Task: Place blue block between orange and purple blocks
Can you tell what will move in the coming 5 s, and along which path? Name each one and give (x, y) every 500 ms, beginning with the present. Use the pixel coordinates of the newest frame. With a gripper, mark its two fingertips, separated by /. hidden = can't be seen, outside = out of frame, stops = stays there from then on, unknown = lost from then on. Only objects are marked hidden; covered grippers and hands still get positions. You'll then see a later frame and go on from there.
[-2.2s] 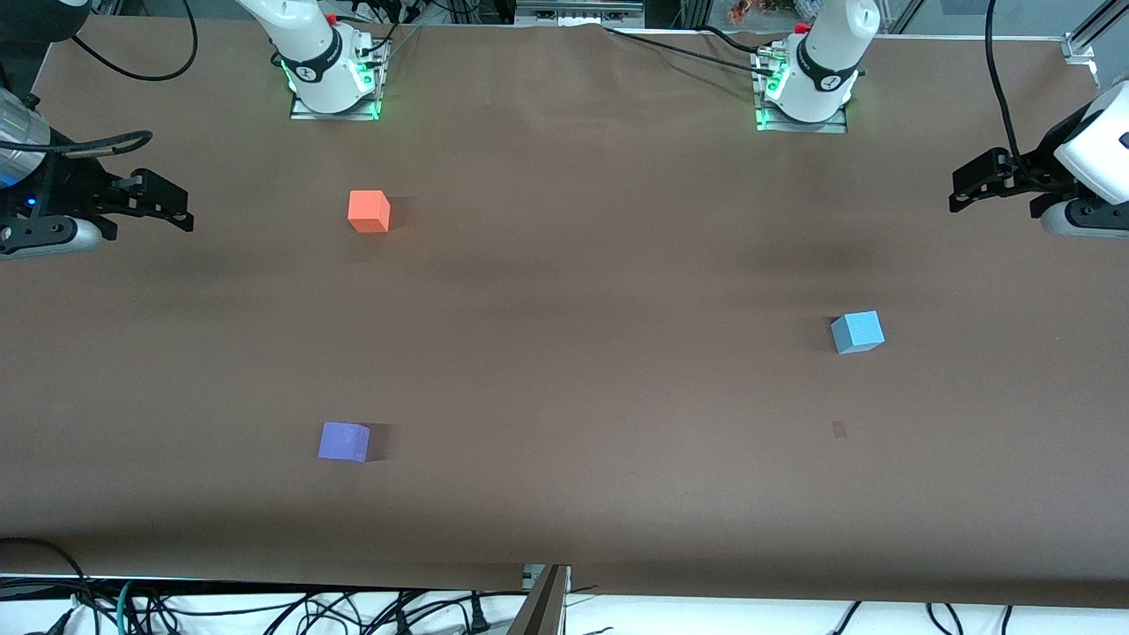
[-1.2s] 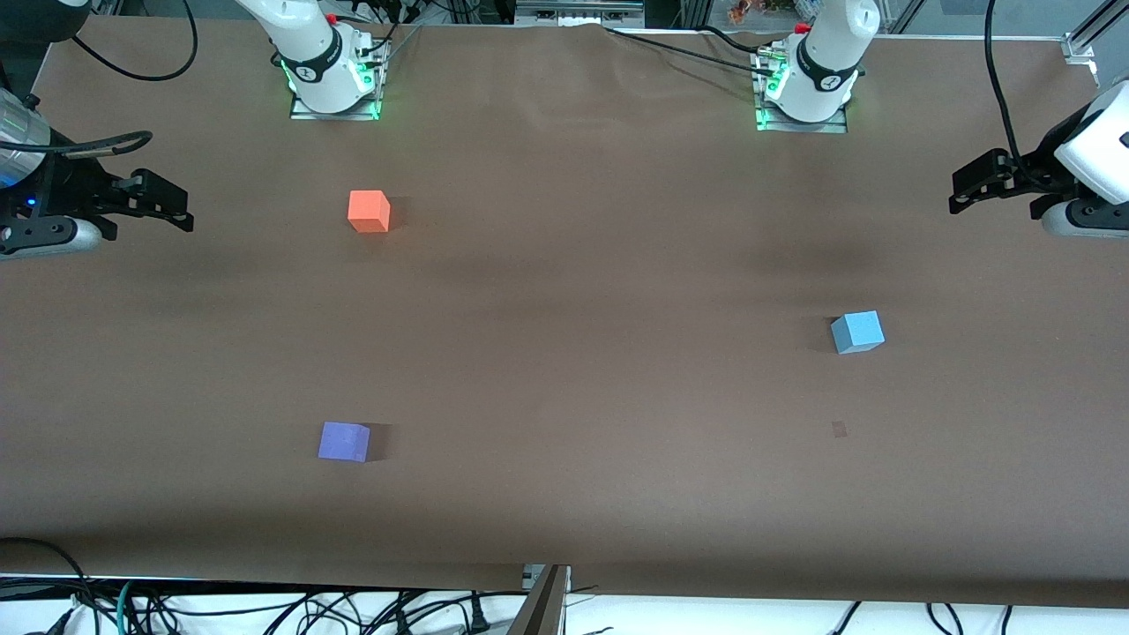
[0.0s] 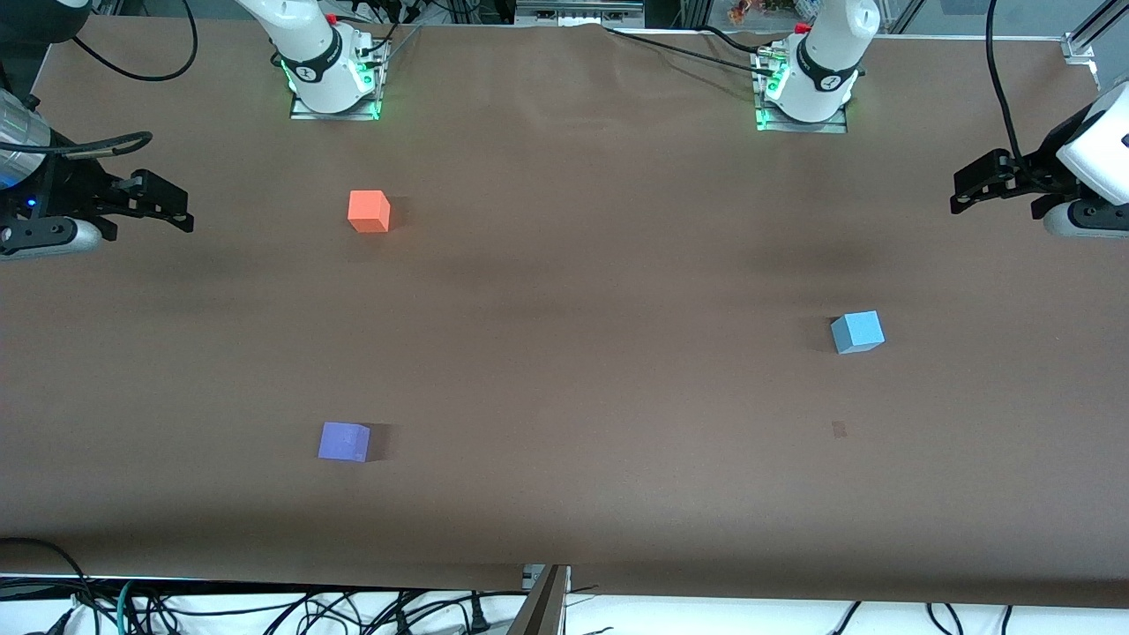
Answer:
light blue block: (857, 332) (857, 332) (857, 332) (857, 332) (857, 332) (857, 332) (857, 332) (857, 332) (857, 332) (856, 333) (833, 323)
robot's left gripper: (955, 206)/(1030, 210) (955, 206)/(1029, 210) (951, 206)/(1025, 210) (939, 219)/(1010, 222) (899, 256)/(961, 259) (874, 293)/(928, 293) (857, 327)/(906, 325) (850, 326)/(897, 324) (838, 335)/(884, 334) (843, 337)/(872, 336) (827, 324)/(856, 326)

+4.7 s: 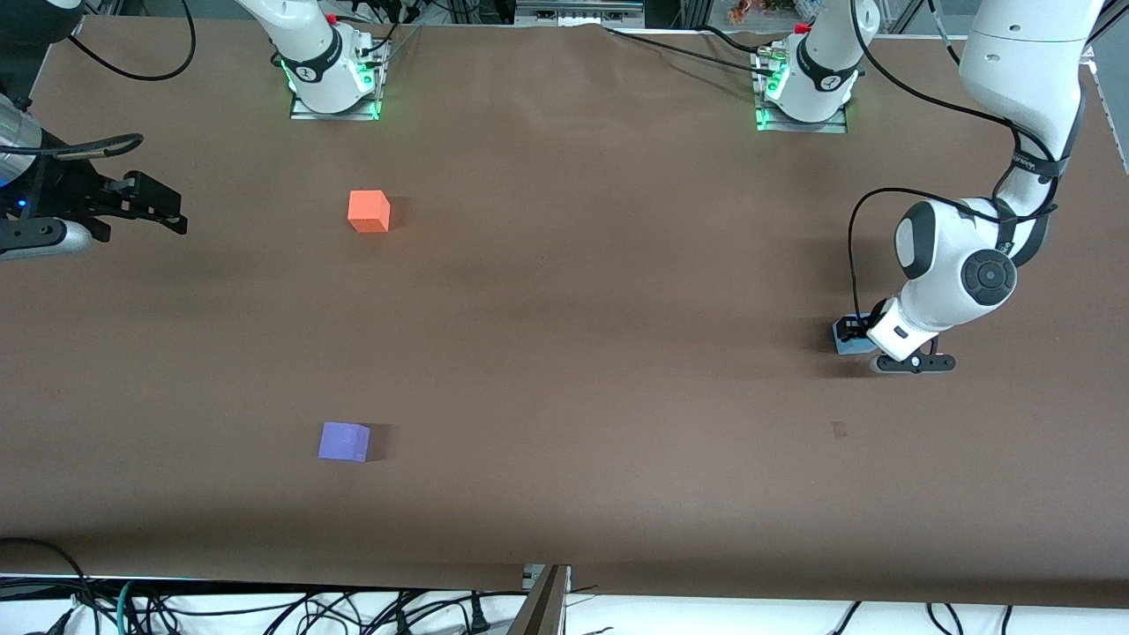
light blue block: (856, 333) (807, 320) (671, 326) (551, 323) (531, 323) stops
robot's left gripper: (843, 337)/(871, 337) (804, 321)/(835, 325) (664, 328)/(694, 332) (537, 326)/(566, 326) (519, 343)/(564, 337) (592, 384)/(638, 368) (665, 358)/(718, 348) (785, 244)/(847, 231) (903, 227)/(965, 214) (890, 250)/(950, 238) (874, 256)/(938, 249)
robot's right gripper: (112, 235)/(182, 228) (111, 235)/(181, 228) (111, 235)/(180, 228) (116, 240)/(185, 233) (142, 264)/(206, 258) (187, 300)/(248, 290) (361, 334)/(415, 330) (457, 350)/(505, 343) (498, 332)/(544, 323) (504, 332)/(550, 322) (509, 338)/(555, 328)

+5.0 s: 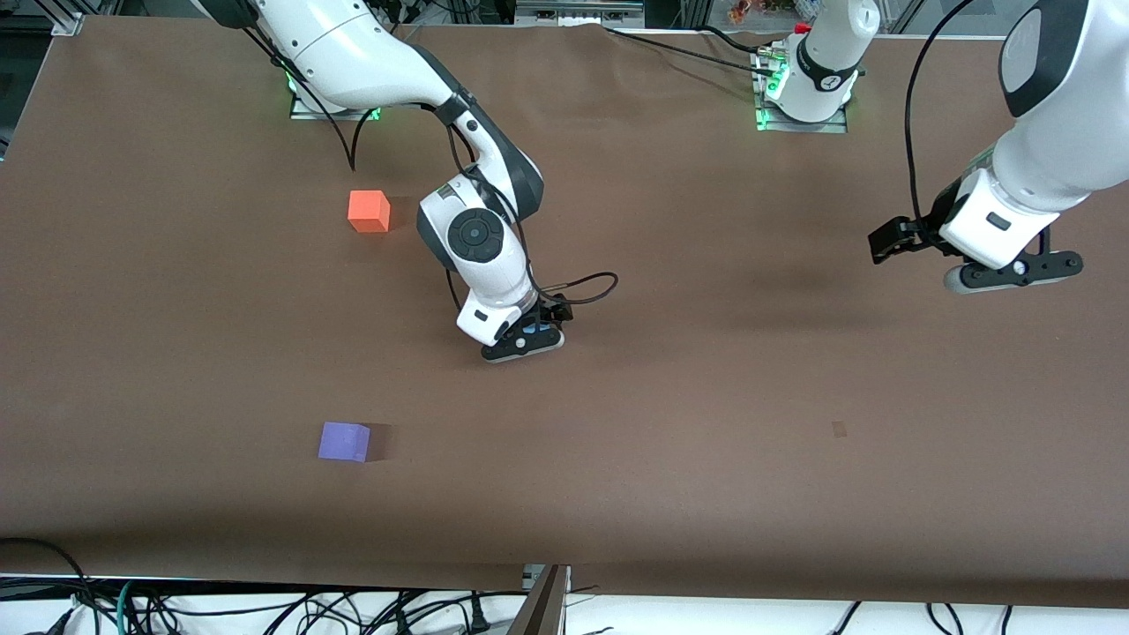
light blue block: (531, 323) (531, 323) (531, 323) (531, 323) (521, 324) (403, 340) (353, 332) stops
robot's left gripper: (876, 256)/(940, 248) (875, 264)/(941, 258) (875, 263)/(941, 257) (891, 258)/(957, 250) (931, 198)/(1004, 188) (935, 209)/(1007, 199) (931, 216)/(1001, 207) (919, 211)/(990, 203) stops
robot's right gripper: (509, 338)/(555, 328) (515, 331)/(560, 320) (510, 331)/(555, 320) (512, 326)/(551, 316) (490, 335)/(520, 329) (386, 341)/(417, 340) (333, 326)/(363, 327) (332, 319)/(360, 320) (335, 320)/(363, 320) (315, 324)/(365, 320) (265, 304)/(325, 296)

